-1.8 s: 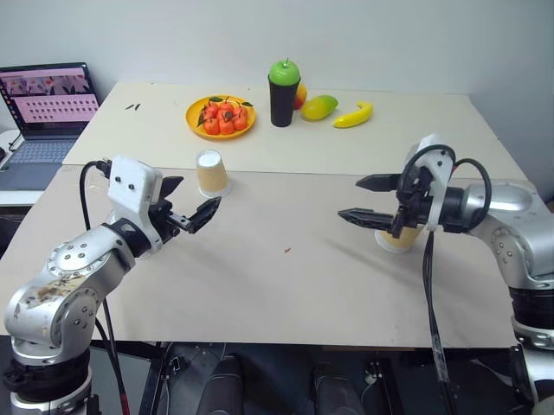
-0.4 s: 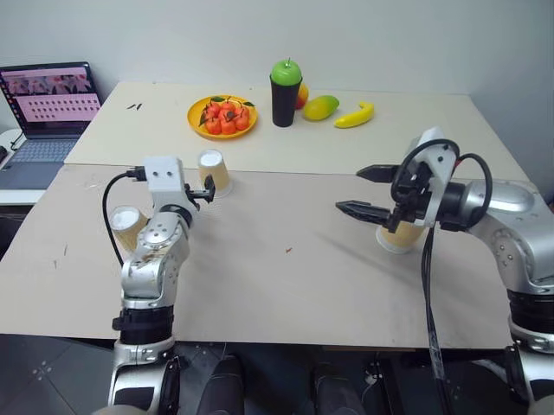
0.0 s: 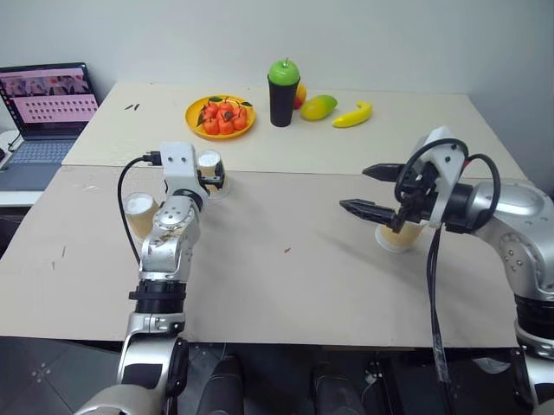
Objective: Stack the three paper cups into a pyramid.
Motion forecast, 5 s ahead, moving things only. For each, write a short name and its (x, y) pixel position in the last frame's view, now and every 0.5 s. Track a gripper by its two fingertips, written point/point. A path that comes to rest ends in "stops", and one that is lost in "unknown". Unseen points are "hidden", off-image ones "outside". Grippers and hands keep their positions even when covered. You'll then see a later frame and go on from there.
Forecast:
brown paper cup: (212, 173) (212, 171) (211, 170) (212, 170) (229, 177) (266, 196) (303, 215) (335, 230) (330, 239) (325, 245) (324, 245)
brown paper cup: (145, 217) (149, 214) (154, 213) (158, 211) stops
left gripper: (221, 161)/(185, 159) (221, 159)/(186, 157) (224, 162)/(190, 159) (224, 157)/(197, 157) (239, 165)/(218, 160) (279, 191)/(261, 173) (318, 216)/(305, 186) (351, 233)/(341, 201) (347, 246)/(335, 213) (345, 239)/(330, 206) (311, 161)/(282, 131)
right gripper: (338, 202)/(362, 172) (339, 201)/(363, 171) (341, 201)/(365, 171) (342, 201)/(366, 170) (344, 202)/(367, 169) (349, 202)/(371, 168) (355, 203)/(374, 167) (362, 230)/(380, 192) (369, 240)/(385, 202) (373, 245)/(388, 206) (369, 240)/(383, 203)

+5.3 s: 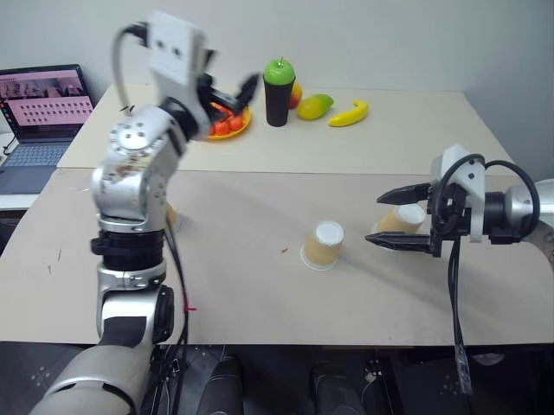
brown paper cup: (159, 211) (159, 211) (159, 211) (164, 208) (168, 207) (178, 207) (220, 212) (267, 237) (279, 242) (284, 247) (282, 248)
left gripper: (259, 73)/(214, 51) (171, 185)/(123, 187) (171, 194)/(126, 195) (179, 191)/(139, 192) (185, 192)/(145, 193) (192, 197)/(162, 193) (235, 207)/(208, 191) (281, 239)/(260, 213) (294, 244)/(274, 218) (299, 244)/(284, 214) (302, 211)/(282, 184)
right gripper: (364, 238)/(377, 201) (389, 211)/(399, 175) (387, 206)/(397, 169) (387, 192)/(396, 156) (385, 182)/(396, 144) (385, 178)/(399, 142) (386, 179)/(401, 143) (393, 182)/(411, 147) (408, 185)/(432, 148) (418, 189)/(444, 152) (418, 190)/(444, 153)

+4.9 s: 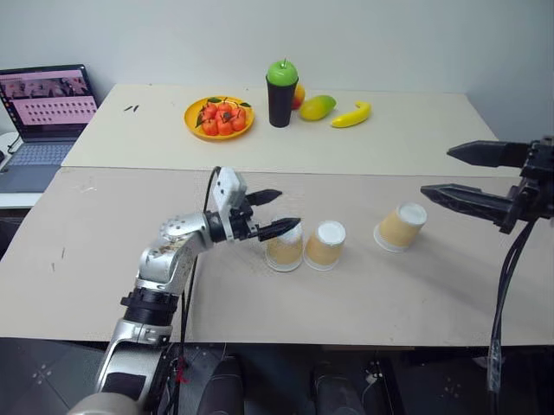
brown paper cup: (401, 227) (401, 227) (398, 227) (395, 226) (395, 226) (395, 226) (395, 226) (396, 224) (396, 185) (334, 170) (311, 200)
left gripper: (301, 220)/(282, 193) (304, 179)/(282, 150) (286, 172)/(267, 140) (277, 178)/(259, 144) (271, 181)/(252, 149) (268, 184)/(248, 153) (266, 178)/(245, 148) (268, 178)/(247, 147) (266, 182)/(245, 148) (269, 221)/(252, 187) (269, 233)/(252, 200)
right gripper: (420, 189)/(446, 153) (410, 191)/(435, 155) (409, 212)/(435, 183) (409, 219)/(436, 200) (402, 214)/(429, 194) (397, 207)/(424, 187) (386, 214)/(410, 195) (388, 220)/(413, 201) (388, 181)/(415, 158) (327, 165)/(348, 136) (303, 194)/(322, 167)

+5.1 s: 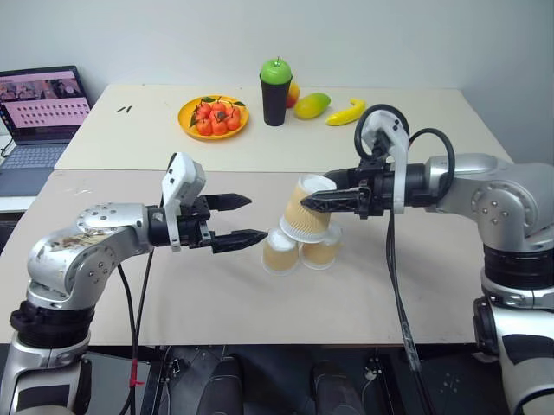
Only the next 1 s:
brown paper cup: (308, 208) (306, 215) (303, 222)
left gripper: (268, 233)/(252, 201) (267, 228)/(251, 196) (267, 222)/(250, 191)

